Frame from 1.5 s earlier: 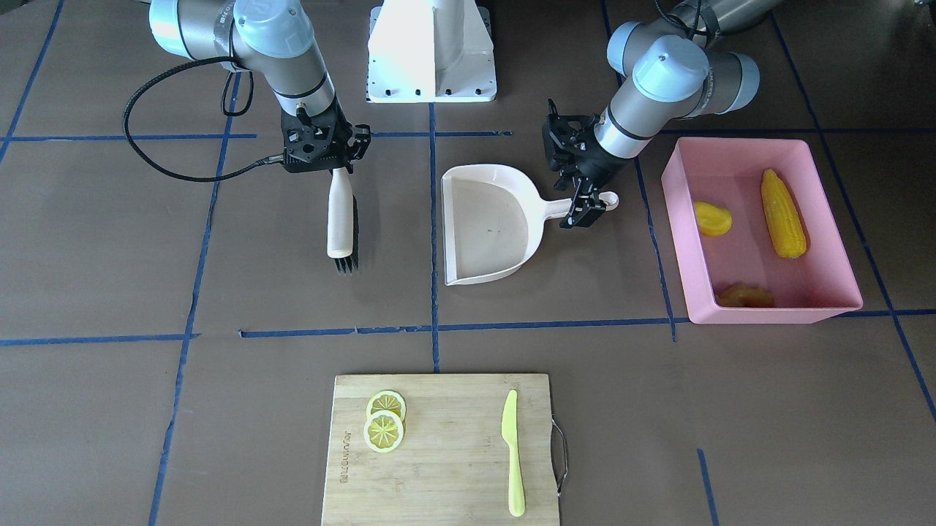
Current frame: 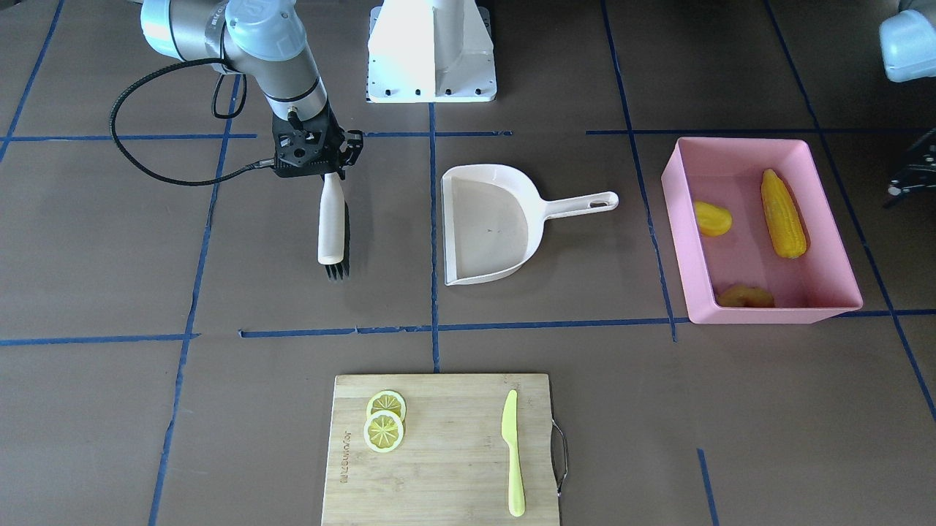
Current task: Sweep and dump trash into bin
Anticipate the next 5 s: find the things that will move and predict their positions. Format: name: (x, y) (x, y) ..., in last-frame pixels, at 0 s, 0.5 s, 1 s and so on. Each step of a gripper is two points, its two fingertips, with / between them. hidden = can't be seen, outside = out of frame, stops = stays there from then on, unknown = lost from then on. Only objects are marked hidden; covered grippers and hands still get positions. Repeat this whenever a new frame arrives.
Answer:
white brush with black bristles: (333, 224) (248, 227) (162, 230) (88, 226) (61, 225) stops
robot's left gripper: outside/(887, 204) outside outside outside outside stops
robot's right gripper: (349, 178)/(335, 180) (292, 184)/(277, 186) (187, 190)/(173, 193) (112, 182)/(98, 184) (89, 187)/(74, 188) (94, 186)/(62, 189) (52, 181)/(0, 188) outside outside outside outside

